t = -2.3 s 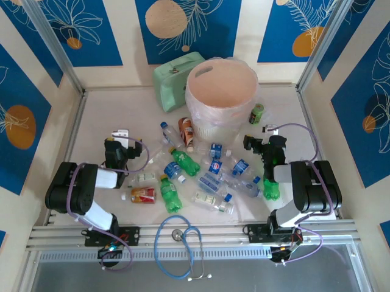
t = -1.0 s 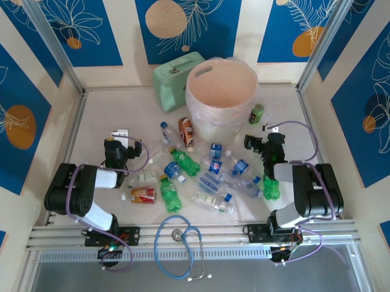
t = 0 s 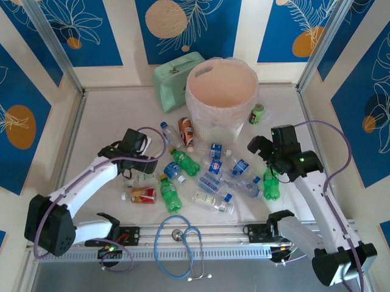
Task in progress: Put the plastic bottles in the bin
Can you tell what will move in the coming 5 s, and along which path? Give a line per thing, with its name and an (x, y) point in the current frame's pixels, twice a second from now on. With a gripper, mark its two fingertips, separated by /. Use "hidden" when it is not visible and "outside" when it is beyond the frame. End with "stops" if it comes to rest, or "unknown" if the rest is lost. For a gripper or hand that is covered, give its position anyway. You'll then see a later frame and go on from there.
clear bottle with white label: (152, 158) (152, 158) (151, 156) (148, 153) (146, 151) (145, 145) (147, 110) (170, 65) (204, 62) (217, 72) (221, 80)
robot's left gripper: (130, 155)/(151, 163) (131, 155)/(151, 163) (128, 154)/(148, 160) (135, 152)/(152, 156) (138, 150)/(151, 153) (138, 149)/(149, 152) (133, 119)/(145, 120) (160, 65)/(173, 66) (199, 69)/(210, 69) (211, 79)/(221, 80) (212, 87)/(228, 89)
robot's right gripper: (255, 147)/(274, 160) (249, 145)/(268, 157) (248, 145)/(267, 157) (249, 146)/(267, 157) (248, 146)/(266, 157) (248, 146)/(266, 157) (249, 143)/(267, 154) (250, 141)/(267, 152) (251, 142)/(268, 153) (253, 146)/(270, 157) (259, 149)/(276, 161)

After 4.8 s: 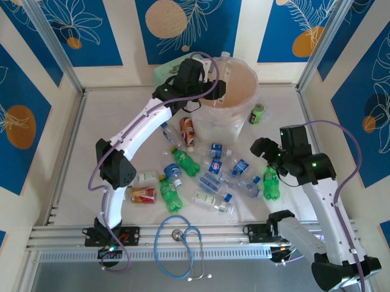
green plastic bottle: (271, 183) (271, 183) (271, 183) (271, 183) (271, 182) (270, 181) (270, 169) (269, 153) (269, 144) hidden hidden
robot's left gripper: (211, 86)/(224, 87) (213, 79)/(230, 82) (177, 95)/(194, 100) (167, 139)/(182, 140) (169, 139)/(183, 139) (169, 143)/(183, 142) (168, 142)/(182, 142) (165, 141)/(180, 140) (164, 139)/(179, 138) (163, 141)/(178, 140) (162, 143)/(177, 141)
robot's right gripper: (257, 148)/(274, 161) (265, 150)/(282, 164) (266, 165)/(283, 180) (263, 173)/(281, 187) (262, 176)/(279, 189) (264, 176)/(277, 187) (266, 172)/(279, 182) (263, 135)/(277, 145) (250, 93)/(265, 103) (281, 117)/(297, 133) (278, 123)/(295, 138)

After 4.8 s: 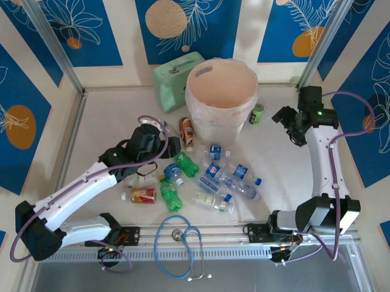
clear unlabeled bottle: (239, 186) (239, 186) (239, 186) (239, 186) (239, 186) (243, 187) (247, 188) (247, 183) (246, 148) (239, 93) (224, 90)
bottle with blue label and blue cap: (242, 172) (242, 172) (242, 172) hidden (242, 172) hidden hidden (255, 168) (259, 163) stops
robot's left gripper: (162, 143)/(177, 142) (162, 143)/(177, 141) (159, 148)/(174, 145) (158, 150)/(172, 147) (156, 151)/(171, 147) stops
robot's right gripper: (280, 121)/(296, 137) (277, 123)/(295, 137) (256, 157)/(275, 169) (227, 178)/(250, 182) (224, 185)/(247, 181) (238, 182)/(258, 185) (240, 185)/(258, 190) (242, 185)/(254, 189) (243, 146)/(253, 149) (233, 84)/(243, 89) (223, 75)/(237, 83)

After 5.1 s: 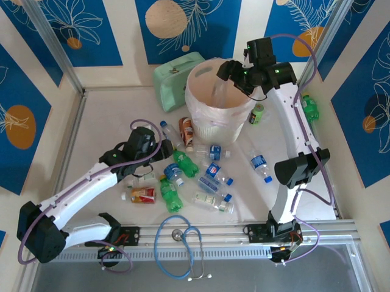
bottle with blue label and blue cap: (259, 163) (259, 163) (259, 163) (259, 163) (258, 162) (258, 160) (262, 157) (264, 143) (265, 117) (254, 78) (229, 72)
robot's right gripper: (221, 75)/(236, 84) (234, 81)/(252, 90) (257, 138)/(276, 150) (255, 152)/(272, 165) (255, 158)/(271, 169) (249, 160)/(266, 168) (253, 163)/(263, 168) (261, 148)/(271, 154) (256, 115)/(267, 120) (242, 78)/(252, 83) (220, 72)/(229, 76)

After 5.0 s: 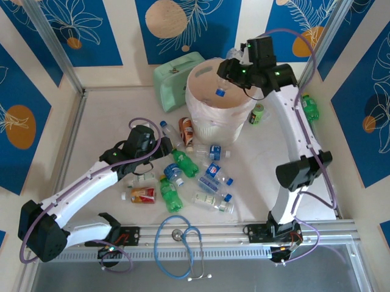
clear square bottle with blue cap: (172, 136) (172, 136) (172, 136) (172, 136) (172, 136) (172, 136) (171, 134) (165, 123) (170, 96) (190, 74) (209, 78)
robot's left gripper: (154, 148)/(168, 144) (153, 149)/(168, 144) (152, 138)/(168, 131) (156, 130)/(172, 121) (159, 133)/(172, 123) (161, 139)/(173, 130) (162, 137)/(171, 131) (157, 123)/(166, 117) (152, 95)/(161, 89) (189, 64)/(200, 60) (204, 71)/(214, 67)
robot's right gripper: (221, 72)/(230, 76) (208, 78)/(225, 84) (211, 86)/(229, 90) (211, 140)/(229, 139) (212, 146)/(230, 145) (210, 148)/(229, 147) (214, 149)/(233, 149) (216, 148)/(234, 148) (221, 145)/(240, 146) (223, 148)/(242, 149) (231, 153)/(249, 154)

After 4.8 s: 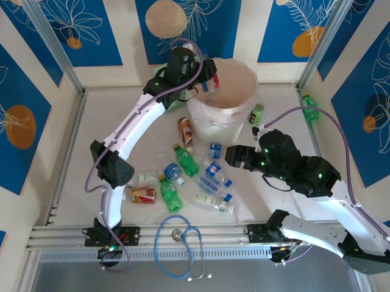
clear square bottle with blue cap: (208, 74) (211, 84) (217, 93) (223, 102) (225, 106) stops
green plastic bottle: (170, 195) (170, 195) (170, 195) (170, 195) (170, 195) (170, 195) (171, 195) (174, 180) (175, 144) (181, 119) (195, 112)
robot's left gripper: (202, 70)/(213, 66) (203, 76)/(217, 71) (201, 76)/(217, 72) (135, 107)/(152, 101) (126, 150)/(142, 144) (117, 161)/(133, 153) (116, 168)/(132, 158) (116, 172)/(132, 162) (115, 171)/(131, 161) (117, 171)/(133, 161) (122, 170)/(137, 160)
robot's right gripper: (228, 152)/(246, 153) (231, 153)/(249, 155) (231, 153)/(249, 155) (210, 160)/(229, 158) (196, 195)/(213, 188) (167, 206)/(184, 196) (169, 206)/(185, 198) (172, 204)/(184, 199) (166, 182)/(179, 176) (195, 101)/(209, 101) (208, 87)/(221, 89)

